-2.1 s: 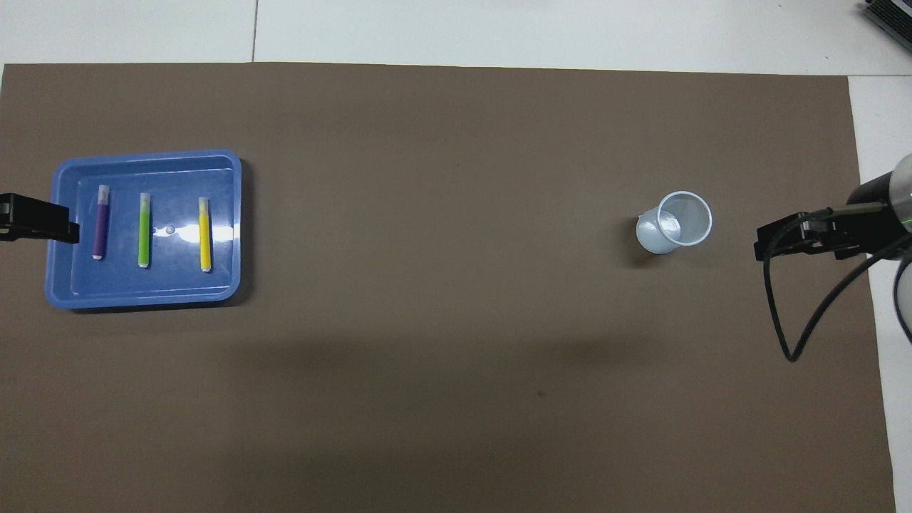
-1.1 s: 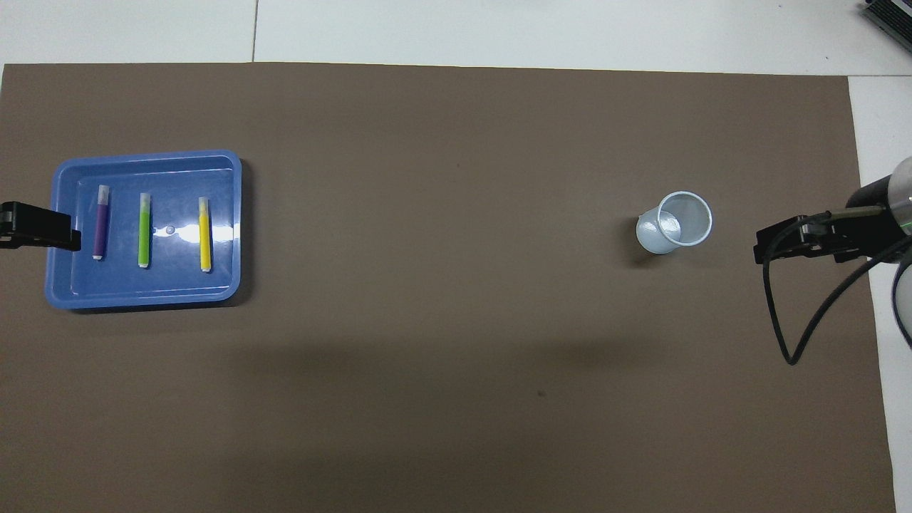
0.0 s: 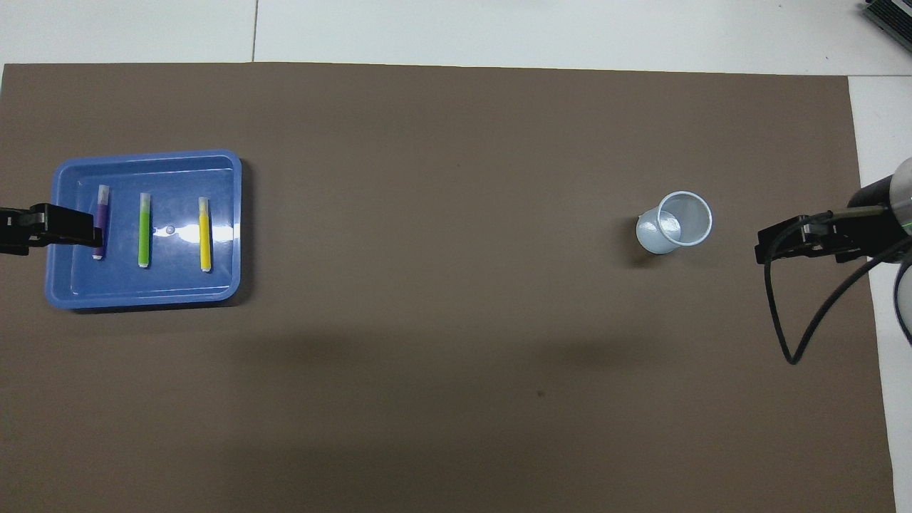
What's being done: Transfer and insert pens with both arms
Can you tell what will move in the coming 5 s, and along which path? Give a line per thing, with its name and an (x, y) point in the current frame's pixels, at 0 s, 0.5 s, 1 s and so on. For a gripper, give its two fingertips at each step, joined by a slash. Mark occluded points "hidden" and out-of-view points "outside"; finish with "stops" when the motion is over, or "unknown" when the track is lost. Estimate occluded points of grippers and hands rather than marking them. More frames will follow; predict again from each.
robot's left gripper: (94, 237)/(24, 245) (105, 224)/(41, 232) (127, 213)/(68, 221) (150, 203)/(95, 211) (171, 205)/(122, 213) (193, 203)/(150, 210) (207, 210)/(171, 216) (216, 222)/(183, 228) (213, 228)/(192, 232) (207, 231)/(199, 232) (202, 225)/(193, 226)
robot's right gripper: (837, 254)/(762, 255) (837, 254)/(762, 255) (837, 254)/(762, 255) (837, 254)/(762, 255) (836, 255)/(761, 255) (840, 261)/(765, 261) (887, 268)/(811, 266) outside/(835, 296) (909, 291)/(831, 294) (875, 271)/(799, 279) (833, 275)/(761, 285)

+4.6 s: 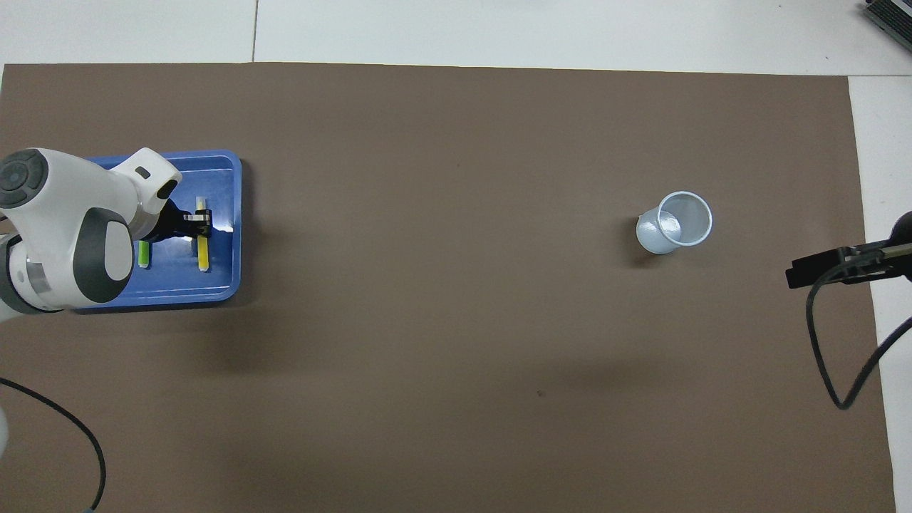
yellow pen: (202, 234) (196, 225) (194, 223) (238, 228) (294, 236) (346, 242) (390, 246) (423, 251) (435, 254) stops
robot's left gripper: (206, 230)/(198, 231) (199, 222)/(191, 223) (191, 216)/(182, 217) (236, 232)/(228, 236) (310, 233)/(303, 240) (349, 236)/(345, 245) (391, 239)/(387, 249) (428, 246)/(425, 256) (435, 248)/(433, 259) stops
robot's right gripper: (868, 271)/(792, 279) (827, 277)/(756, 288) (796, 293)/(732, 299) (716, 284)/(661, 279) (641, 269)/(591, 257) (553, 270)/(503, 257) (497, 271)/(446, 259) (481, 267)/(438, 258) (475, 264)/(445, 257) stops

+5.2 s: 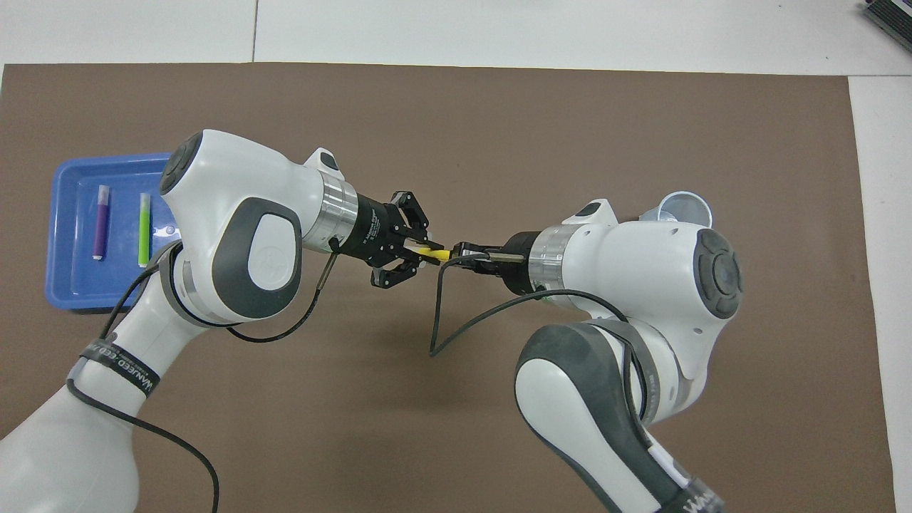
yellow pen: (442, 255) (443, 255) (443, 254) (443, 254) (454, 253) (484, 242) (582, 228) (680, 223) (711, 216) (711, 210) (699, 214)
robot's left gripper: (438, 248)/(435, 258) (438, 247)/(435, 258) (438, 247)/(435, 258) (438, 247)/(436, 257) (439, 234)/(432, 264) (430, 206)/(417, 267) (425, 216)/(403, 276) (399, 231)/(357, 274) (360, 234)/(303, 249) (308, 210)/(250, 211) (277, 197)/(222, 197)
robot's right gripper: (471, 262)/(452, 258) (468, 261)/(454, 258) (467, 260)/(455, 257) (466, 259)/(455, 257) (468, 255)/(459, 253) (497, 244)/(487, 243) (599, 227)/(588, 227) (700, 220)/(689, 223) (736, 211)/(725, 216) (726, 202)/(715, 207) (721, 209)/(707, 214)

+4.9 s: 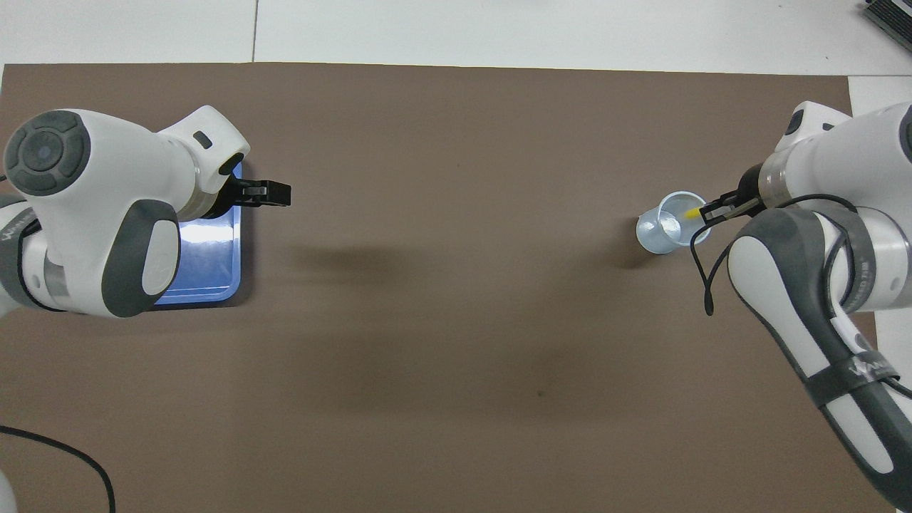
robot's left gripper: (282, 198)/(226, 197) (266, 191)/(214, 191) (238, 185)/(188, 182) (201, 183)/(150, 182) (176, 189)/(127, 190) (168, 203)/(123, 206) (169, 214)/(136, 216) (161, 216)/(137, 217) (154, 217)/(137, 218) (150, 223)/(141, 223) (159, 223)/(151, 225)
robot's right gripper: (718, 205)/(708, 210) (739, 207)/(699, 223) (778, 219)/(729, 238) (829, 238)/(768, 259) (830, 243)/(763, 261) (838, 249)/(770, 265) (840, 252)/(772, 267) (841, 252)/(773, 267) (843, 253)/(775, 267) (842, 253)/(774, 268) (840, 260)/(773, 274)

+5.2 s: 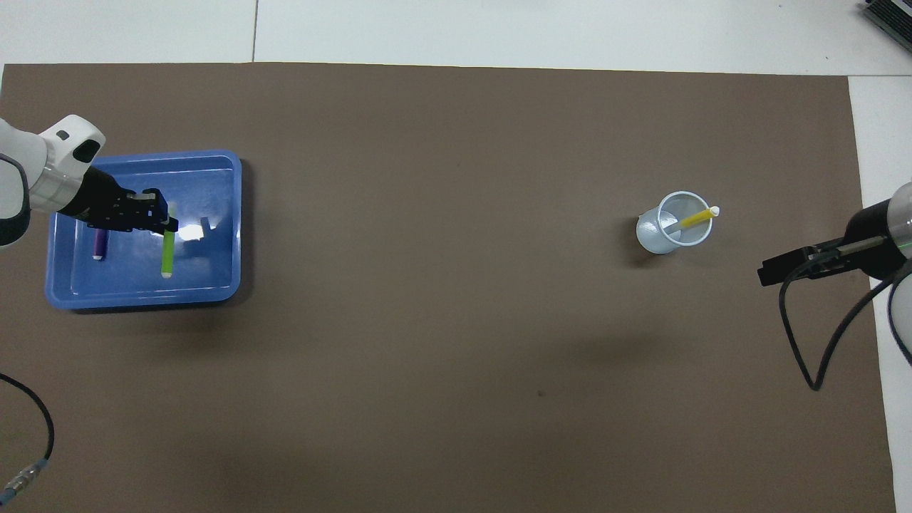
green pen: (168, 239) (216, 239) (275, 238) (326, 242) (371, 240) (391, 236) (403, 241) (417, 245) (422, 244) (443, 235) (509, 223)
robot's left gripper: (175, 226)/(167, 228) (218, 228)/(211, 233) (276, 231)/(270, 239) (328, 237)/(323, 246) (374, 233)/(370, 243) (386, 227)/(383, 237) (402, 234)/(399, 244) (411, 238)/(408, 248) (410, 237)/(407, 247) (414, 232)/(411, 247) (417, 206)/(398, 265)
robot's right gripper: (828, 265)/(762, 277) (735, 247)/(680, 243) (600, 238)/(549, 225) (528, 240)/(479, 220) (468, 241)/(421, 217) (447, 255)/(396, 234) (451, 251)/(403, 237) (444, 241)/(419, 234) (436, 239)/(427, 236) (442, 235)/(432, 232) (524, 208)/(513, 205)

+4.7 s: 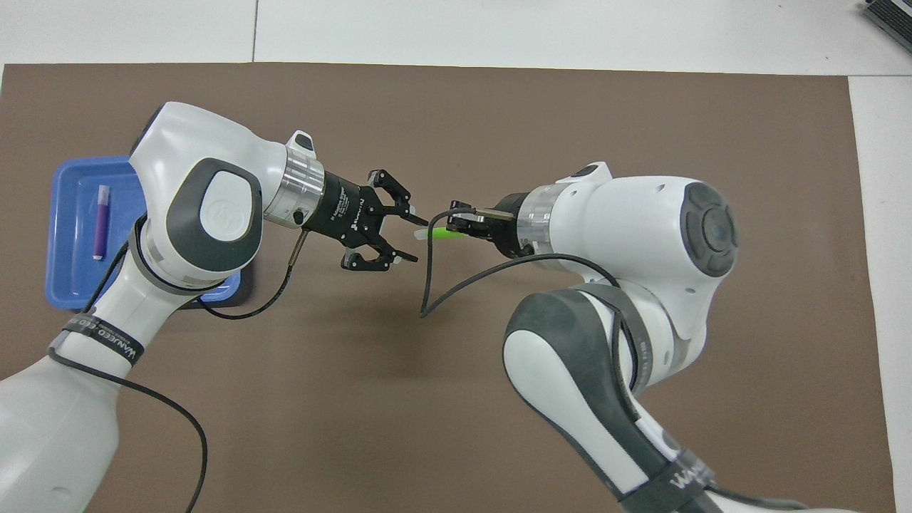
green pen: (449, 232) (537, 219) (625, 221) (707, 217) (714, 208) (693, 216) (689, 228) (673, 226) stops
robot's left gripper: (422, 224)/(413, 254) (400, 212)/(378, 268) (349, 236)/(307, 276) (274, 228)/(223, 254) (227, 200)/(174, 212) (172, 186)/(118, 190) (139, 183)/(86, 188) (125, 168)/(73, 173) (109, 181)/(58, 188) (115, 197)/(69, 202) (117, 204)/(77, 208)
robot's right gripper: (461, 226)/(451, 224) (554, 205)/(544, 203) (643, 211)/(632, 211) (730, 205)/(719, 207) (731, 194)/(720, 197) (711, 200)/(692, 205) (740, 198)/(686, 211) (770, 209)/(710, 224) stops

